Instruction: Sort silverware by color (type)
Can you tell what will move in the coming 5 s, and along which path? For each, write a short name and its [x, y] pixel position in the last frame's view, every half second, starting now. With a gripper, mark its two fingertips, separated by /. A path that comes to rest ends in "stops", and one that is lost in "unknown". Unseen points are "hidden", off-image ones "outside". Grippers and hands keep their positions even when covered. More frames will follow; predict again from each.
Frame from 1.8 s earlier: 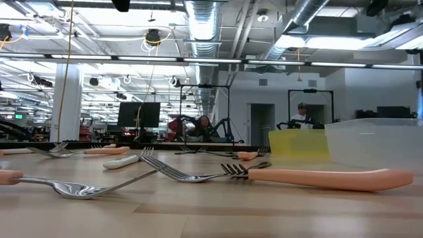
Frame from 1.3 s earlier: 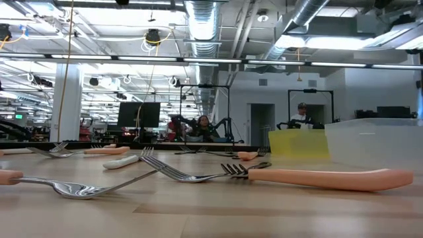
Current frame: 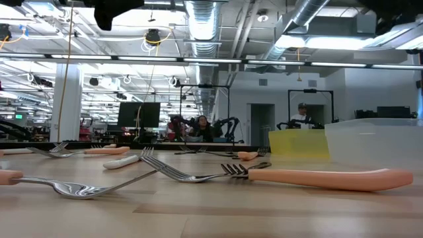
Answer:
robot's left gripper: [144, 2]/outside [144, 8]/outside [146, 21]/[147, 4] [146, 23]/[147, 6] [130, 62]/[137, 53] [129, 90]/[137, 84] [111, 121]/[123, 119] [103, 131]/[115, 133] [110, 130]/[122, 133] [108, 139]/[118, 143] [109, 150]/[119, 154]
robot's right gripper: outside outside/[354, 2] outside/[354, 1] outside/[354, 3] outside/[354, 5] stops

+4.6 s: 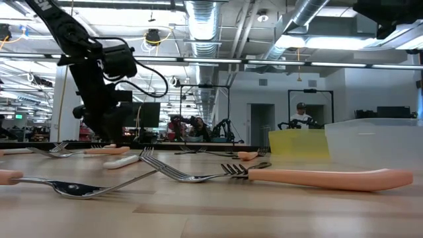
fork with pale pink handle: [91, 151] [91, 151] [91, 151] [93, 150] [104, 146] [117, 140] [131, 135] [149, 125] [168, 108] [194, 64] [215, 27]
robot's left gripper: [109, 142]/[119, 146] [108, 151]/[119, 155] [109, 153]/[118, 155] [113, 154]/[114, 155] [128, 146]/[128, 146] [138, 138]/[138, 138] [152, 125]/[152, 125] [161, 117]/[161, 117] [191, 90]/[191, 90] [217, 23]/[217, 23] outside
robot's right gripper: [357, 1]/[354, 7] [357, 1]/[354, 7] [357, 1]/[354, 7] [358, 1]/[354, 7] [358, 1]/[354, 7] [358, 2]/[354, 8] [358, 2]/[354, 8] [358, 2]/[354, 8] [358, 2]/[354, 8] [358, 0]/[354, 7] [348, 5]/[345, 12]

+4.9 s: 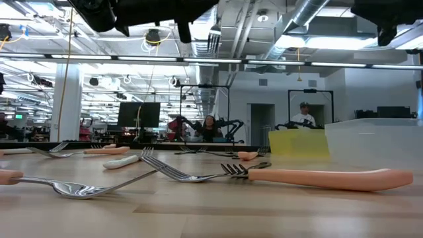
fork with pale pink handle: [215, 28] [217, 21] [218, 13] [219, 12] [220, 11] [254, 26] [309, 50] [364, 75] [363, 77] [373, 86] [391, 102]
robot's left gripper: outside outside outside outside outside outside [220, 22]/[222, 6] outside outside [158, 2]/outside outside
robot's right gripper: [353, 3]/[350, 10] [304, 4]/[304, 14] outside/[249, 13] outside/[215, 2] outside outside [295, 48]/[296, 50] [350, 81]/[350, 82] [346, 80]/[346, 80] [369, 96]/[369, 95] [384, 115]/[381, 113]

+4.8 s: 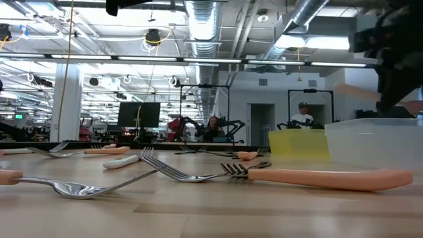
fork with pale pink handle: [387, 100] [396, 105] [404, 110] [404, 106] [393, 83] [398, 99] [403, 110] [406, 112] [406, 120] [399, 152] [399, 154]
robot's right gripper: [380, 108]/[378, 107] [397, 118]/[394, 115] [401, 119]/[397, 117] [401, 115]/[397, 113] [384, 92]/[381, 91] [389, 107]/[385, 106] [396, 120]/[392, 118] [399, 121]/[395, 119] [403, 123]/[397, 121] [401, 124]/[392, 120] [395, 110]/[385, 108]

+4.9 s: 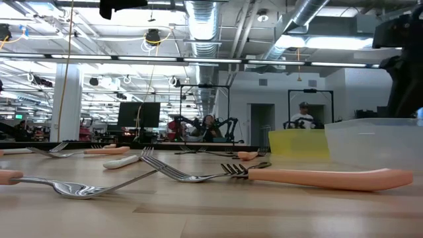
robot's left gripper: [147, 4]/outside [146, 8]/outside [146, 14]/[150, 2] [146, 16]/[149, 4] [143, 25]/[146, 14] [148, 30]/[152, 20] [155, 30]/[159, 20] [156, 28]/[160, 17] [155, 28]/[160, 17] stops
robot's right gripper: [397, 114]/[387, 111] [381, 94]/[374, 94] [317, 48]/[316, 48] outside/[270, 3] [271, 3]/[266, 12] [247, 15]/[245, 22] outside outside outside outside outside

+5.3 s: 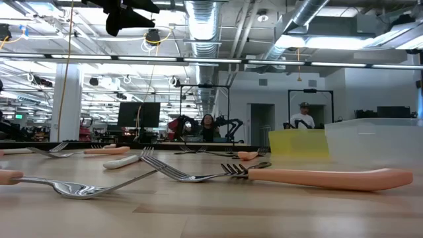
robot's left gripper: [154, 25]/[159, 14] [154, 25]/[158, 14] [154, 25]/[158, 14] [154, 25]/[158, 13] [155, 25]/[158, 13] [158, 32]/[162, 21] [166, 35]/[170, 24] [165, 34]/[169, 23] [162, 29]/[166, 18] [161, 27]/[164, 16] [155, 18]/[158, 6]
robot's right gripper: outside outside outside outside outside/[325, 1] [324, 1]/[321, 9] [324, 4]/[321, 11] [324, 8]/[322, 16] stops

